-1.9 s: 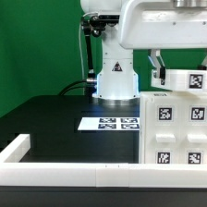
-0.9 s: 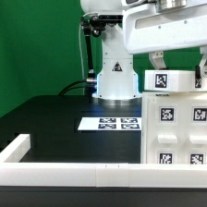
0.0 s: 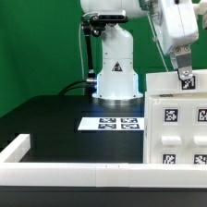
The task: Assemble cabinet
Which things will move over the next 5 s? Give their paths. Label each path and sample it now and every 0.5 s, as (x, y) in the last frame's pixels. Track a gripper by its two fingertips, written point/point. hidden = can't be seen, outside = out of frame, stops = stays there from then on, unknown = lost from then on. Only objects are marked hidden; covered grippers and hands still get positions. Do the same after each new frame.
gripper: (182, 79)/(186, 79) (183, 68)/(198, 69) (179, 67)/outside (175, 69)/outside (172, 68)/outside (174, 67)/(200, 63) (185, 68)/(189, 64) (187, 77)/(186, 72) (187, 76)/(187, 71) (186, 80)/(186, 74) (182, 85)/(184, 79)

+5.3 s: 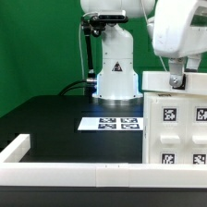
white cabinet top with markers: (178, 83) (180, 83) (183, 85) (179, 85) (178, 85) (180, 84) (179, 85) (177, 85) stops
gripper: (179, 84)/(188, 80) (168, 84)/(198, 81) (166, 84)/(202, 82) (170, 84)/(203, 83) (179, 82)/(199, 84) (187, 82)/(194, 84) (192, 83)/(189, 85) (189, 71)/(197, 73) (181, 73)/(205, 72) (172, 69)/outside (175, 67)/outside

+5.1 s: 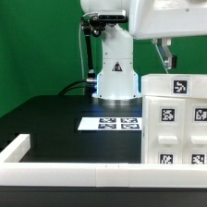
white cabinet top with markers: (177, 86) (177, 86) (177, 85) (177, 86) (177, 86) (182, 87) (183, 87) (179, 87) stops
gripper: (176, 68)/outside (179, 70)/(205, 66) (186, 76)/(197, 71) (179, 82)/(191, 76) (176, 85)/(191, 79) (169, 83)/(198, 80) (167, 83)/(203, 81) (169, 82)/(200, 82) (173, 81)/(196, 83) (184, 80)/(187, 84) (186, 79)/(189, 83)

